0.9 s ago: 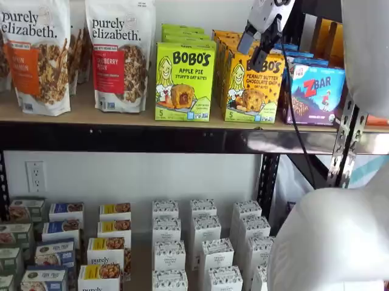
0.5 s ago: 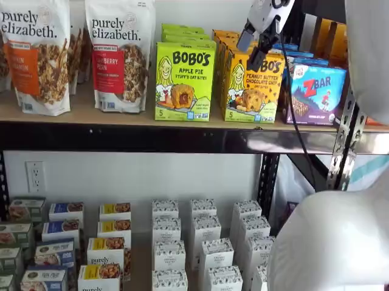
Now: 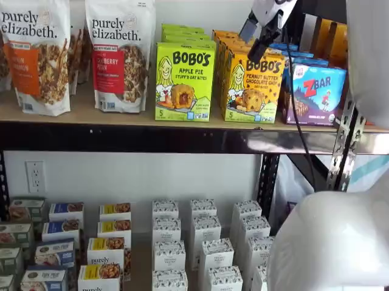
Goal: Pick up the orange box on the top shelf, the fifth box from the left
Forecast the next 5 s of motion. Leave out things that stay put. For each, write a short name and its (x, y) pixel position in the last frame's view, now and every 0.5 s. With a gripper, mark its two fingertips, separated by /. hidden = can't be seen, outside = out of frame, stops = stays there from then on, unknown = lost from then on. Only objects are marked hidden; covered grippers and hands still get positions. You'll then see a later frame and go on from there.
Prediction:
robot gripper: (253, 60)/(244, 40) (260, 58)/(253, 36) (262, 61)/(254, 40) (265, 64)/(256, 44) (267, 67)/(258, 48) (271, 71)/(260, 52) (271, 77)/(260, 58) (272, 80)/(261, 60) (274, 82)/(262, 62) (275, 84)/(264, 65) (272, 84)/(265, 69)

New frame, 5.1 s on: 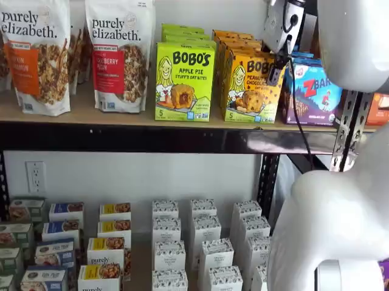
orange Bobo's oat bites box: (253, 86) (253, 86) (253, 86) (253, 86) (254, 86) (254, 86) (255, 86) (258, 80) (263, 75) (271, 79) (277, 82)
robot gripper: (272, 84)/(266, 70) (272, 84)/(266, 70) (272, 84)/(266, 70) (271, 84)/(265, 70) (270, 84)/(265, 70) (269, 83)/(265, 70) (268, 82)/(264, 70) (272, 76)/(268, 65) (277, 71)/(273, 60) (286, 74)/(281, 62) (292, 76)/(287, 64)

